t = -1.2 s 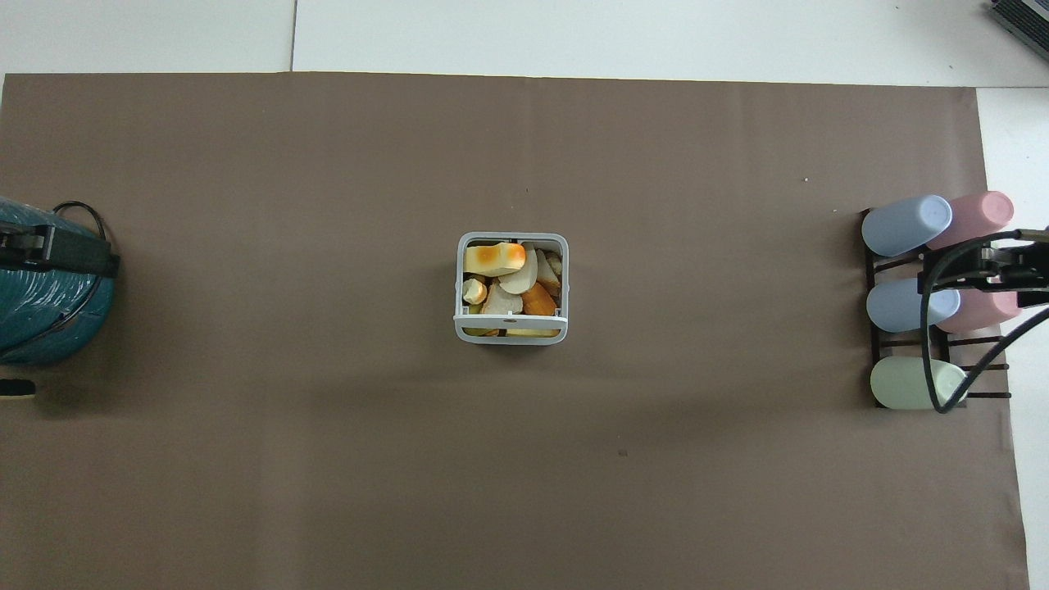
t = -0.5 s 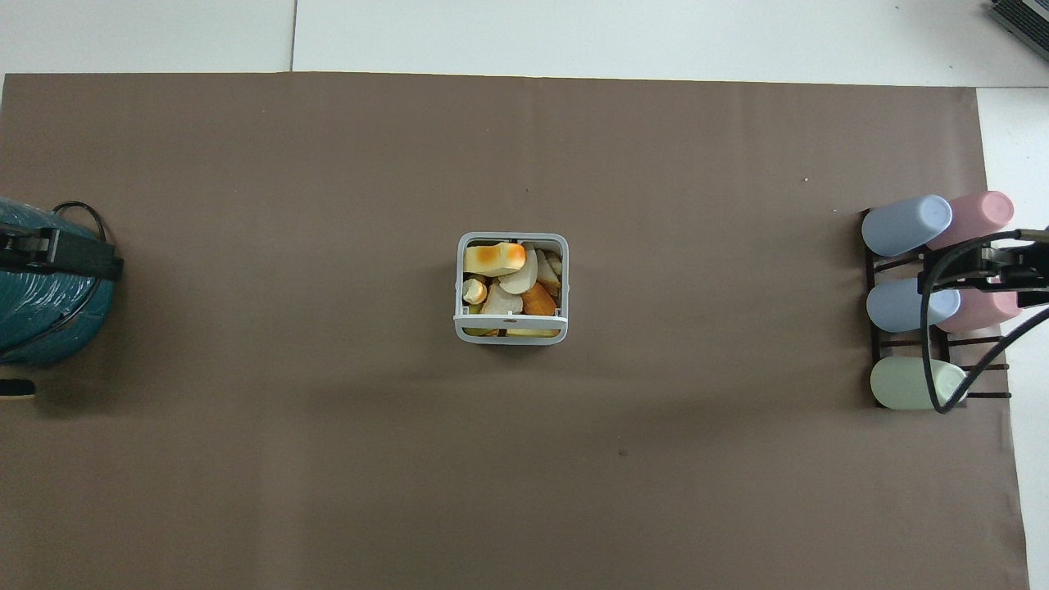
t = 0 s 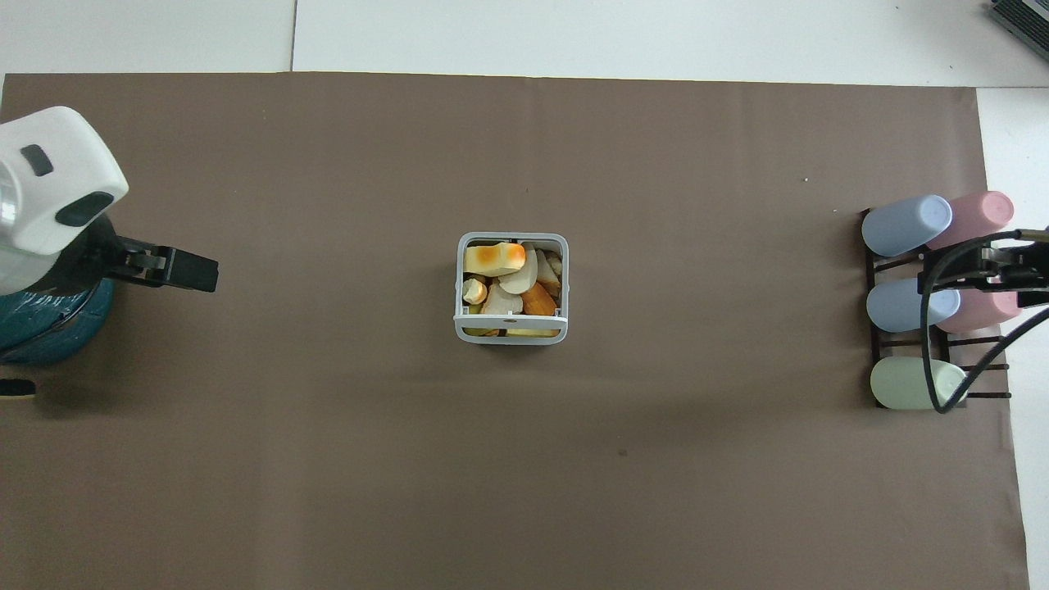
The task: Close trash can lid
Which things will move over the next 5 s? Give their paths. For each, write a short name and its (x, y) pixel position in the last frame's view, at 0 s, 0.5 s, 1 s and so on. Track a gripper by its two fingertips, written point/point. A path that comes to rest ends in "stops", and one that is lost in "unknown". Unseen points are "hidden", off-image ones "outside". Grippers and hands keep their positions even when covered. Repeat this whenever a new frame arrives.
white trash can lid: (511, 325) (511, 325) (511, 325) (511, 322) (511, 302) (511, 290) stops
robot's left gripper: (207, 277)/(118, 263) (349, 301)/(267, 282) (453, 327)/(401, 315) (480, 328)/(479, 328) (496, 277)/(495, 277) (506, 257)/(505, 257) (509, 251)/(508, 251) (517, 259)/(516, 259) (520, 269)/(519, 269) (455, 268)/(445, 268) (318, 250)/(248, 246)

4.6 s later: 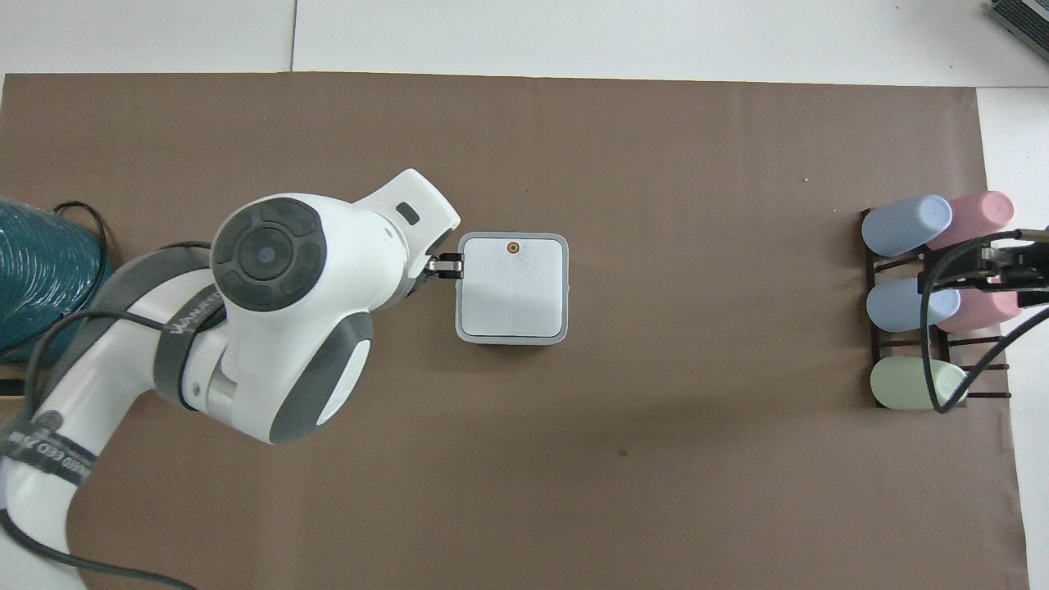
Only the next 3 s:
robot's left gripper: (432, 263)/(412, 262) (287, 251)/(210, 248) (145, 243)/(54, 242) (53, 231)/outside (85, 259)/outside (92, 275)/outside (93, 276)/outside

